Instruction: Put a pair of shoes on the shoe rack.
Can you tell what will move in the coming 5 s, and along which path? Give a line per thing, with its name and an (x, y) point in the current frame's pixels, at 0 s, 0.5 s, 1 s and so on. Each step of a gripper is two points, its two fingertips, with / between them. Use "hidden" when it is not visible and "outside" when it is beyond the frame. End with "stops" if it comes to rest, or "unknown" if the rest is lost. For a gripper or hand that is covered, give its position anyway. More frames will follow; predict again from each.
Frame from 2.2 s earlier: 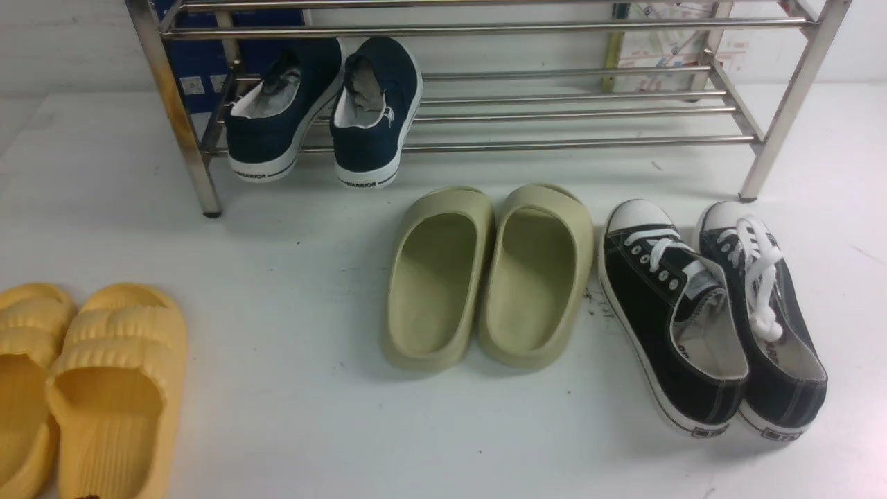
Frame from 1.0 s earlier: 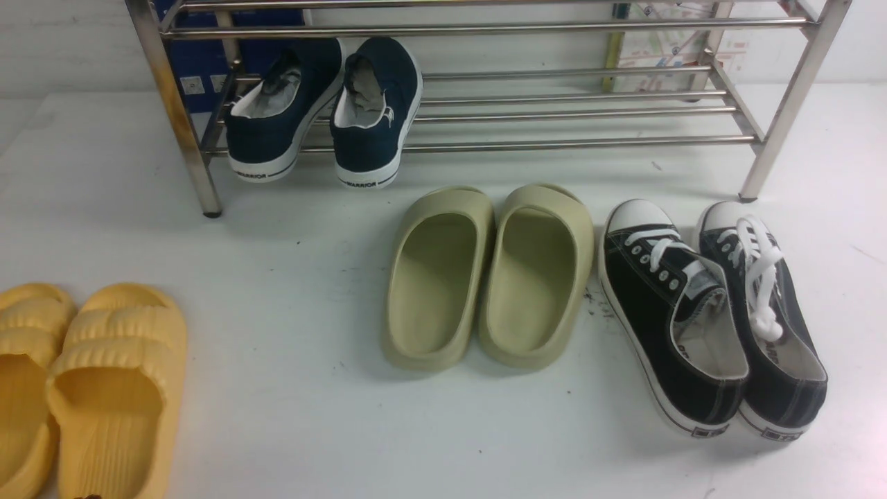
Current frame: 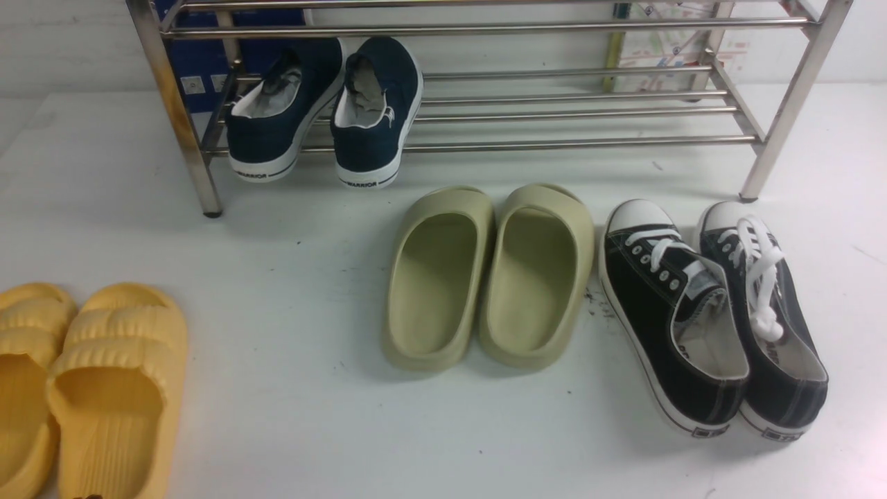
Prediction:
black lace-up sneaker: (674, 319) (674, 319) (674, 319) (674, 319) (674, 319) (672, 308) (668, 282) (664, 256) (638, 210) (592, 154) (573, 119)
robot's right gripper: outside outside outside (737, 354)/(791, 357) (693, 357)/(745, 367) (695, 342)/(746, 350) (707, 361)/(729, 364) (729, 329)/(732, 330) (701, 237)/(703, 237) (638, 178)/(640, 178) (603, 140)/(606, 141)

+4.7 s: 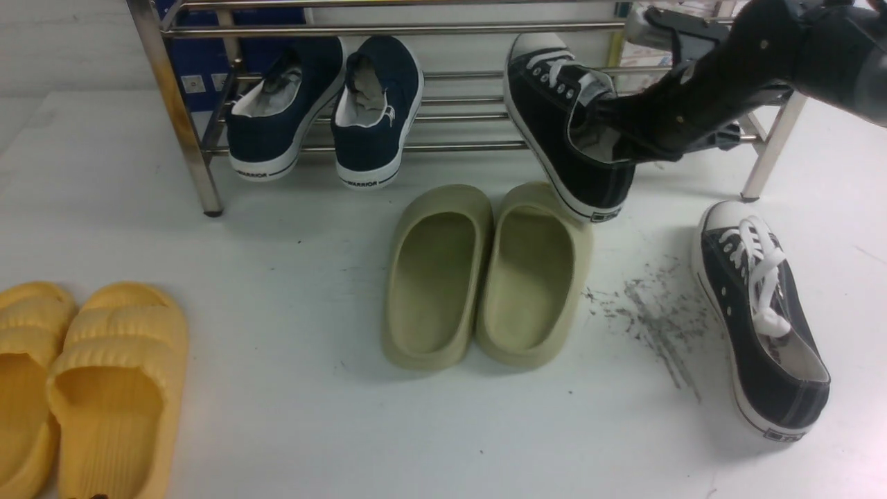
black lace-up sneaker: (570, 128) (575, 112) stops
black lace-up sneaker: (761, 320) (761, 320) (761, 320) (761, 320) (761, 320) (761, 320) (774, 289) (770, 236) (740, 196) (699, 152) (670, 118)
robot's right gripper: (615, 154)/(617, 154) (604, 136)/(606, 137) (610, 124)/(619, 128) (633, 95)/(665, 104) (755, 251)/(800, 255) (730, 363)/(769, 366) (748, 342)/(750, 341) (742, 253)/(745, 253) (731, 238)/(733, 237) (691, 181)/(693, 180) (647, 156)/(649, 154)

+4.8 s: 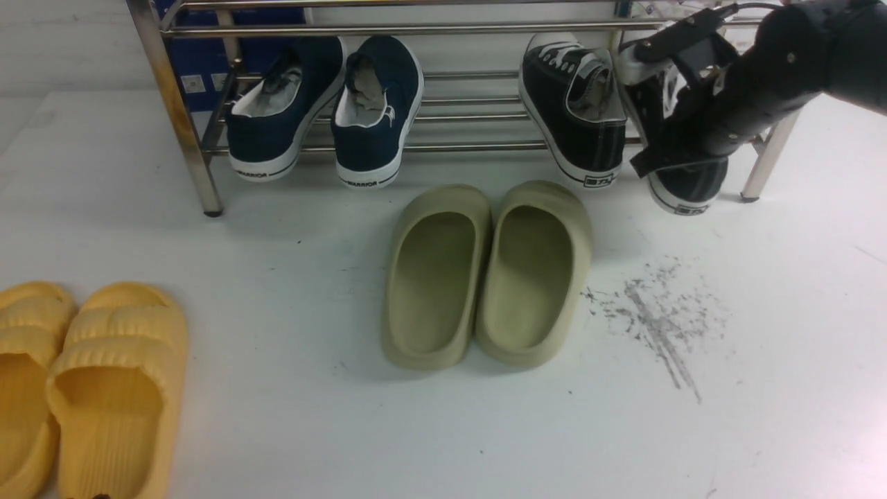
black lace-up sneaker: (674, 123) (665, 109) (658, 102) (652, 105) stops
robot's right gripper: (662, 158)/(664, 157) (642, 149)/(644, 148) (641, 135)/(644, 133) (636, 127)/(661, 113) (744, 97)/(766, 91) (852, 53)/(852, 53) outside outside outside stops

